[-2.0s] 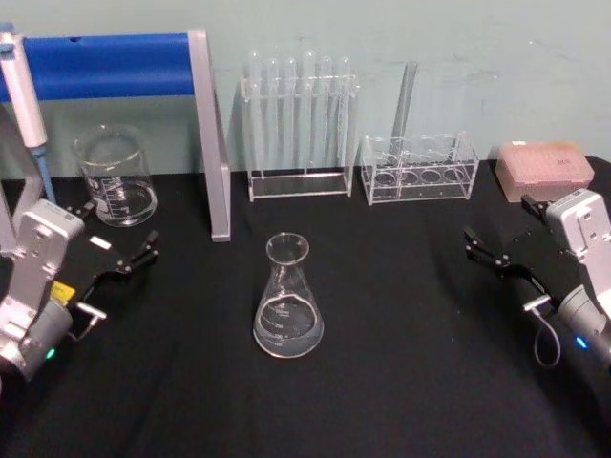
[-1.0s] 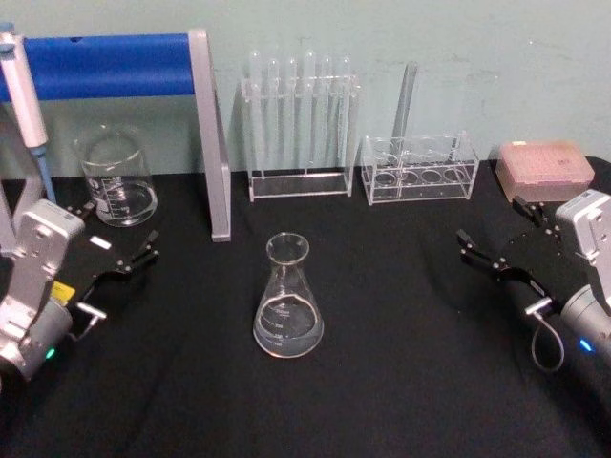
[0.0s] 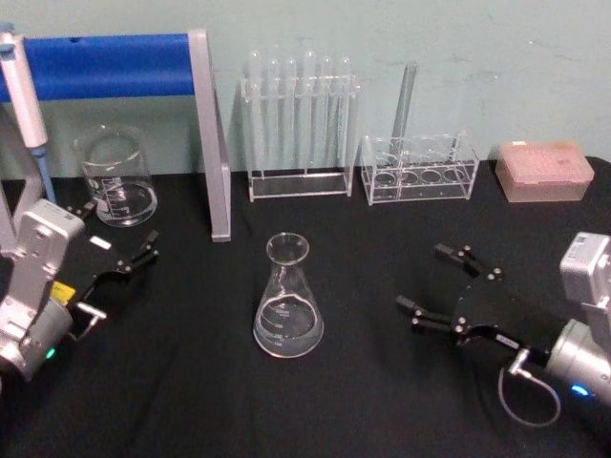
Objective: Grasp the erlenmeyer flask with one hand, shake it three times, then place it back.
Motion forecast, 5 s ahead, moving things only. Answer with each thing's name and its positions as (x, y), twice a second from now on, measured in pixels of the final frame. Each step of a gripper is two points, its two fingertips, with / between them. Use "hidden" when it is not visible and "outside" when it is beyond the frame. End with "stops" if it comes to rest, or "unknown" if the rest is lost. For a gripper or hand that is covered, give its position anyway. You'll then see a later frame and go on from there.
robot's right gripper: (406, 300)/(443, 252) (358, 314)/(387, 261) (317, 302)/(344, 252) (290, 299)/(315, 248) (277, 293)/(301, 244) (269, 292)/(293, 242) (268, 290)/(292, 240) (268, 291)/(293, 241) (271, 281)/(287, 249) (274, 276)/(285, 254) (277, 274)/(289, 252)

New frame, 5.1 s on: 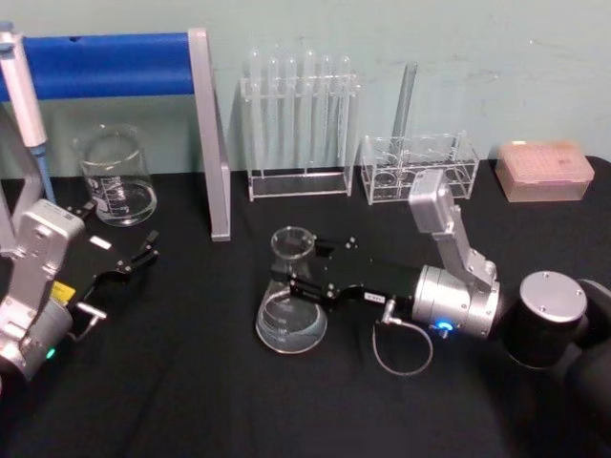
glass erlenmeyer flask: (292, 294) (309, 237) (353, 200) (363, 195) (314, 223) (250, 269) (270, 247) (372, 202) (414, 196) (351, 215) (276, 237)
robot's right gripper: (279, 268)/(290, 246) (303, 202)/(320, 183) (351, 159)/(374, 144) (359, 160)/(383, 145) (311, 186)/(332, 167) (227, 246)/(243, 220) (252, 219)/(270, 196) (380, 160)/(405, 147) (433, 157)/(459, 145) (335, 183)/(358, 166) (254, 210)/(274, 189)

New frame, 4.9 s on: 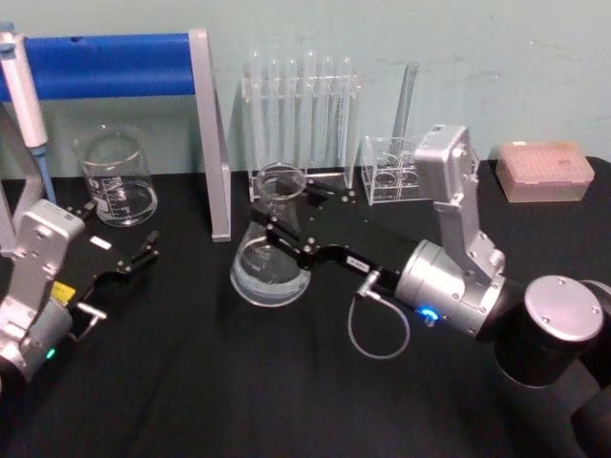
glass erlenmeyer flask: (273, 240) (287, 225) (384, 196) (433, 198) (355, 217) (296, 238) (324, 224) (391, 198) (408, 201) (351, 216) (308, 231)
robot's right gripper: (262, 208)/(282, 187) (280, 192)/(301, 173) (387, 158)/(412, 145) (448, 159)/(475, 148) (355, 180)/(378, 165) (270, 212)/(291, 191) (314, 183)/(336, 166) (424, 160)/(449, 148) (445, 162)/(471, 151) (349, 182)/(371, 166) (297, 198)/(317, 179)

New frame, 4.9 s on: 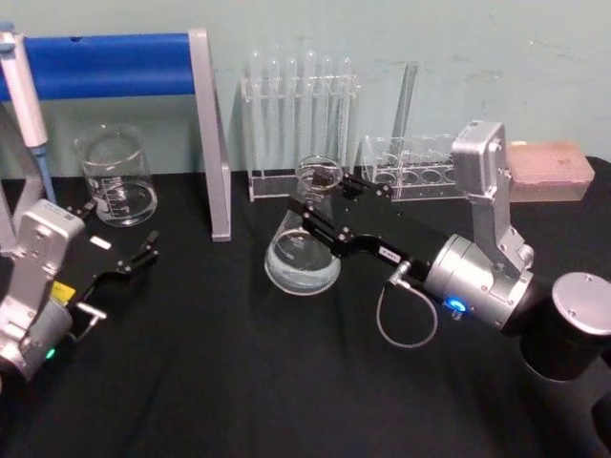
glass erlenmeyer flask: (307, 231) (310, 230) (309, 229) (310, 237) (311, 253) (310, 273) (307, 289) (307, 298) stops
robot's right gripper: (298, 198)/(318, 180) (301, 198)/(321, 179) (301, 197)/(320, 178) (300, 203)/(318, 184) (300, 221)/(316, 200) (298, 247)/(312, 225) (292, 264)/(305, 242) (292, 273)/(305, 251) (293, 276)/(306, 254) stops

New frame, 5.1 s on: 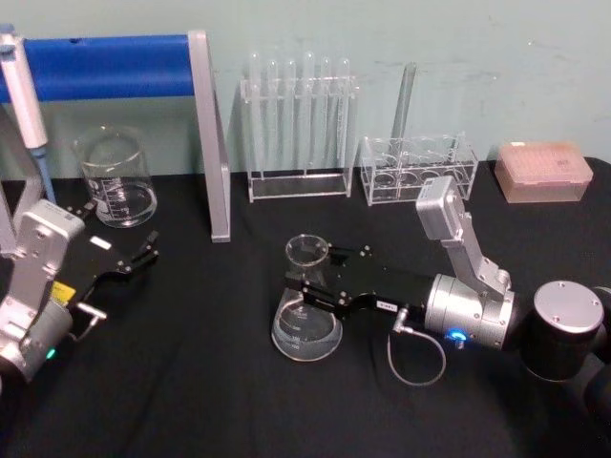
robot's right gripper: (293, 278)/(306, 257) (291, 285)/(307, 258) (287, 294)/(314, 247) (286, 293)/(314, 246) (290, 297)/(317, 250) (320, 306)/(347, 258) (363, 273)/(400, 235) (370, 198)/(420, 172) (386, 177)/(440, 160) (392, 212)/(444, 196) (392, 225)/(443, 209)

